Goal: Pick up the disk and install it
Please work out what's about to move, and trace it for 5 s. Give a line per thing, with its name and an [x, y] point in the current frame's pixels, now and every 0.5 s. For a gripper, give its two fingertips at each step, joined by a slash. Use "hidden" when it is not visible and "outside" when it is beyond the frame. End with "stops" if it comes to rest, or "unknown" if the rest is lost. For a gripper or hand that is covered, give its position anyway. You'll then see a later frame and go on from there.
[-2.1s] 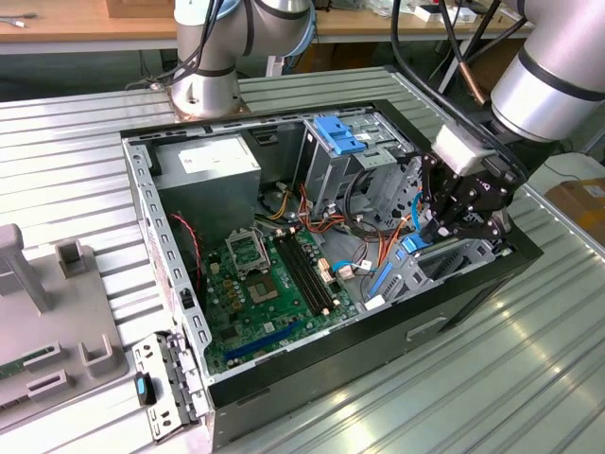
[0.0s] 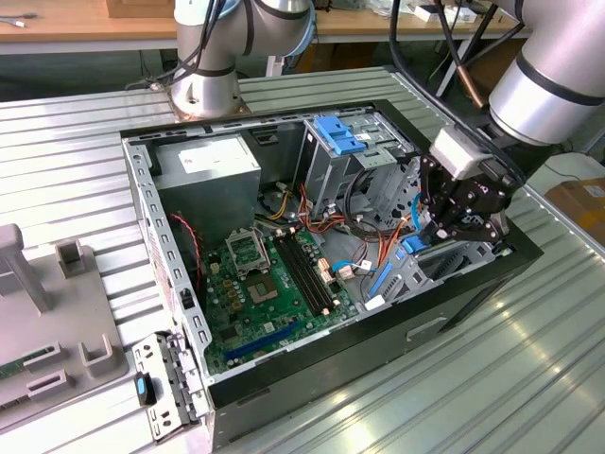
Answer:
black power connector with colored wires: [430, 235] [433, 230] [436, 226] [438, 222] [441, 217] [441, 217] [442, 215] [445, 209] [448, 202] [450, 196] [453, 190]
gripper: [431, 237]/[431, 237] [441, 222]/[442, 222] [444, 218]/[445, 218] [445, 217]/[446, 217] [448, 216]/[448, 216] [448, 216]/[448, 216] [448, 215]/[449, 216] [451, 210]/[451, 210] [456, 194]/[456, 194] [457, 192]/[458, 192] [459, 189]/[459, 189]

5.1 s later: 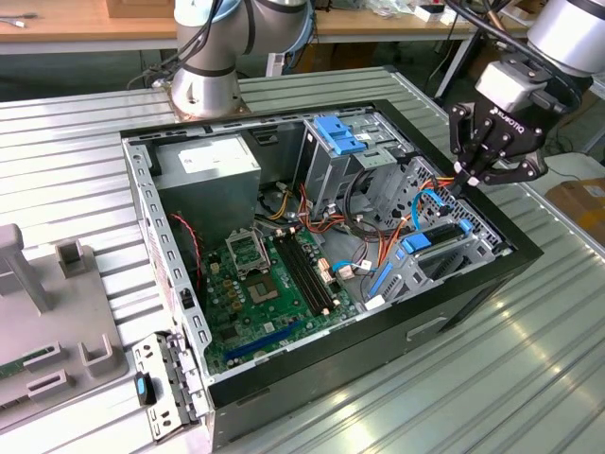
black power connector with colored wires: [454, 188] [454, 188] [454, 187] [455, 186] [462, 184] [466, 183] stops
gripper: [459, 188]/[459, 188] [458, 186]/[459, 186] [458, 186]/[458, 186] [457, 184]/[457, 184] [466, 181]/[466, 181] [470, 180]/[470, 180] [467, 178]/[473, 182] [462, 174]/[479, 186] [461, 175]/[478, 186] [466, 174]/[483, 185] [468, 173]/[486, 184]

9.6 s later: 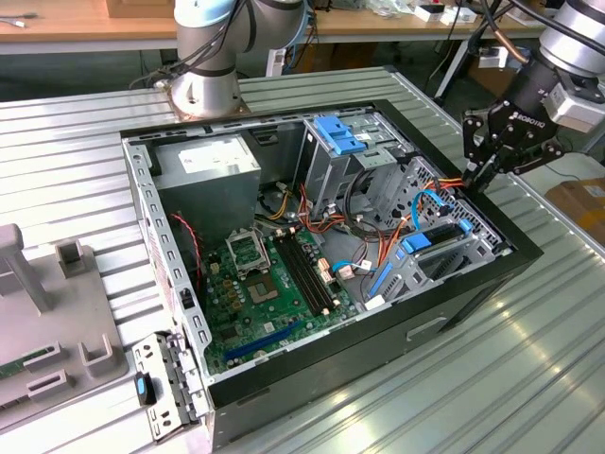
black power connector with colored wires: [472, 184] [472, 184] [473, 183] [474, 182] [475, 178] [476, 175] [477, 172] [474, 175] [471, 178] [468, 180] [465, 184]
gripper: [469, 180]/[481, 184] [470, 181]/[482, 185] [473, 182]/[479, 184] [473, 182]/[478, 183] [479, 173]/[484, 175] [479, 171]/[484, 173] [477, 172]/[483, 174] [475, 174]/[480, 175] [472, 177]/[477, 179] [469, 180]/[474, 181] [464, 183]/[470, 185]

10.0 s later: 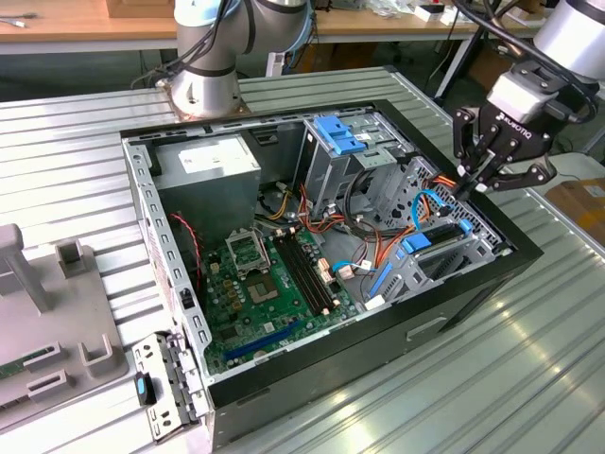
black power connector with colored wires: [459, 191] [458, 193] [455, 196] [452, 198] [450, 201] [448, 204] [449, 208] [451, 212] stops
gripper: [462, 190]/[466, 194] [461, 192]/[465, 196] [457, 195]/[461, 199] [454, 198]/[459, 202] [451, 201]/[455, 205] [449, 203]/[453, 207] [451, 206]/[454, 210] [453, 213]/[457, 217] [450, 216]/[454, 220] stops

